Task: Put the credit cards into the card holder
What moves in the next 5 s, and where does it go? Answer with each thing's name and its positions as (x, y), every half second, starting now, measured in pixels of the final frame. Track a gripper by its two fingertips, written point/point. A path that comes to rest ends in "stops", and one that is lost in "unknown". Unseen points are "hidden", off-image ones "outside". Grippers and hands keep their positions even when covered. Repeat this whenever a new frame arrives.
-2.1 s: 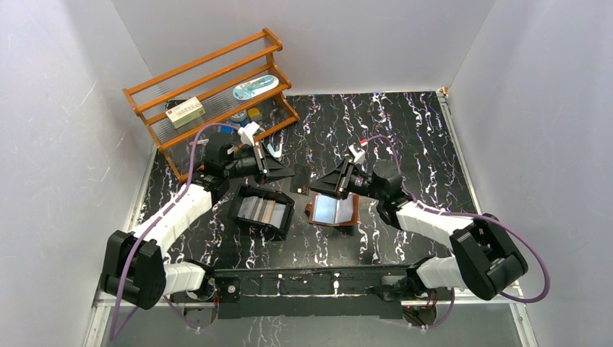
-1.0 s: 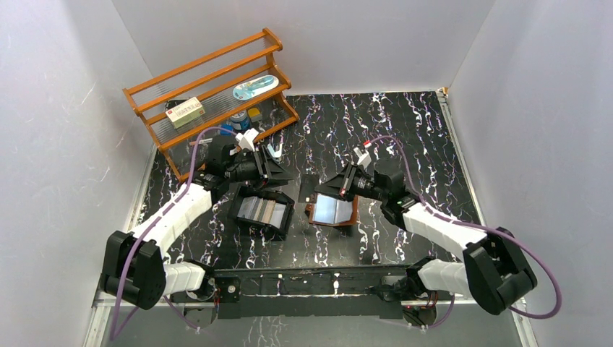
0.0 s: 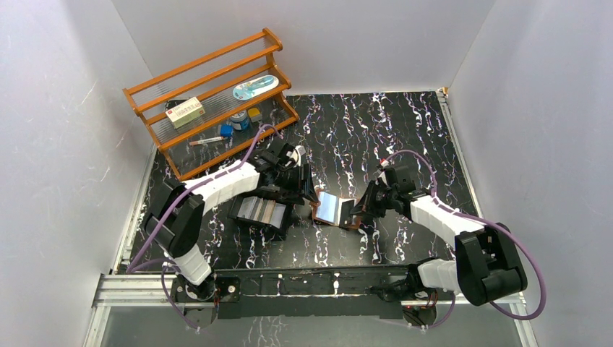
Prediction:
black credit card: (349, 213) (347, 209) (344, 206) (343, 210) (342, 209) (342, 210) (340, 209) (337, 209) stops
robot's left gripper: (306, 203)/(317, 202) (309, 206)/(319, 206) (307, 212)/(315, 212) (310, 213)/(313, 213) (312, 218)/(314, 218) stops
robot's right gripper: (353, 212)/(353, 212) (350, 208)/(350, 208) (347, 205)/(347, 205) (347, 209)/(347, 209) (345, 208)/(345, 208) (345, 211)/(345, 211) (337, 210)/(338, 211) (333, 204)/(339, 208) stops

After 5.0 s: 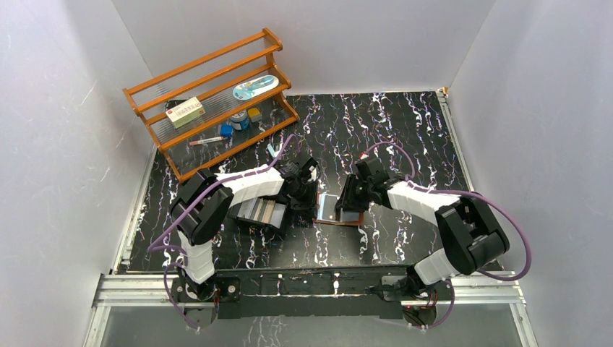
robot's left gripper: (315, 216)/(317, 216) (316, 216)/(317, 216) (324, 202)/(329, 202) (324, 201)/(332, 201) (323, 205)/(334, 204) (327, 206)/(337, 204) (327, 203)/(337, 202) (324, 202)/(334, 201) (327, 196)/(338, 196) (322, 205)/(334, 205) (322, 205)/(334, 205)

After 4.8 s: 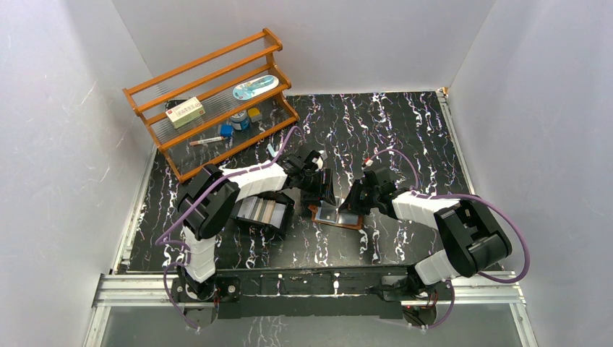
robot's left gripper: (322, 205)/(334, 205) (321, 205)/(334, 204) (320, 206)/(333, 205) (321, 207)/(334, 206) (318, 208)/(332, 207) (319, 208)/(333, 206) (322, 209)/(335, 207) (326, 205)/(339, 202) (331, 203)/(336, 202) (337, 202)/(337, 202) (329, 205)/(337, 204)

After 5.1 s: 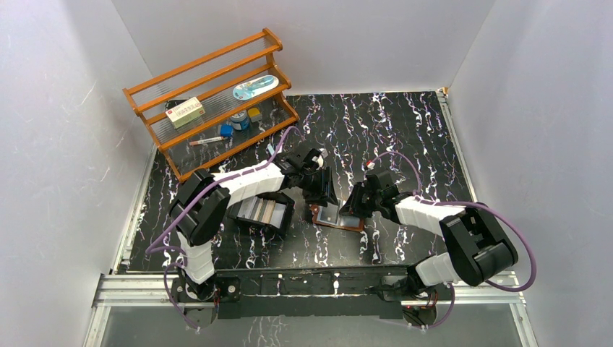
black credit card: (329, 213) (329, 212) (329, 212) (329, 212) (329, 213) (331, 211) (336, 212) (341, 213) hidden hidden hidden
robot's left gripper: (329, 205)/(337, 204) (321, 205)/(333, 205) (324, 203)/(335, 202) (322, 205)/(334, 205) (324, 206)/(335, 205) (328, 203)/(339, 202) (332, 202)/(343, 201) (338, 206)/(349, 205) (346, 206)/(348, 206) (340, 207)/(343, 207) (327, 203)/(331, 203)
robot's right gripper: (341, 211)/(344, 212) (341, 211)/(344, 212) (341, 211)/(344, 212) (341, 211)/(344, 212) (341, 212)/(343, 213) (341, 212)/(343, 213) (341, 211)/(344, 212) (345, 209)/(348, 210) (352, 210)/(355, 211) (354, 212)/(358, 213) (360, 206)/(364, 207)

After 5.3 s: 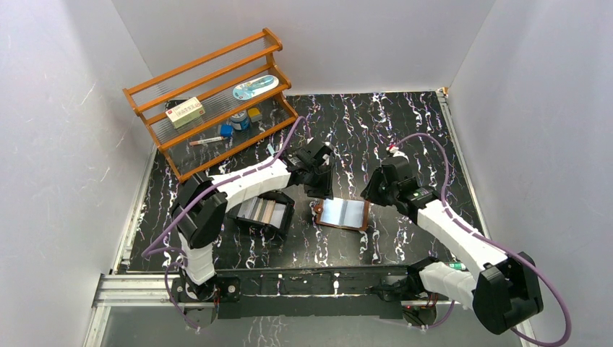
robot's left gripper: (327, 198)/(332, 198) (320, 194)/(328, 195) (268, 184)/(280, 184) (249, 207)/(262, 208) (249, 210)/(264, 211) (259, 206)/(272, 207) (252, 205)/(265, 206) (247, 208)/(261, 209) (253, 210)/(262, 211) (260, 210)/(261, 210) (259, 200)/(259, 200)
robot's right gripper: (362, 194)/(367, 196) (351, 201)/(355, 202) (352, 212)/(357, 214) (350, 199)/(356, 201) stops

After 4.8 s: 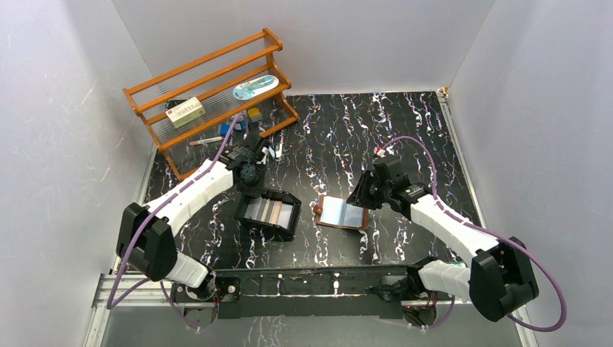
robot's left gripper: (258, 196)/(258, 196) (252, 201)/(262, 202) (257, 207)/(266, 208) (261, 206)/(264, 206) (260, 207)/(266, 207) (247, 204)/(264, 205) (248, 207)/(267, 209) (248, 207)/(267, 210) (253, 207)/(260, 208) (253, 199)/(253, 199) (259, 184)/(259, 184)
robot's right gripper: (347, 201)/(353, 203) (339, 202)/(344, 204) (307, 214)/(312, 216) (295, 213)/(300, 214) (291, 213)/(296, 214) (291, 213)/(296, 214) (291, 213)/(296, 214) (291, 213)/(295, 214) (290, 213)/(295, 214) (288, 212)/(294, 213) (288, 195)/(295, 195)

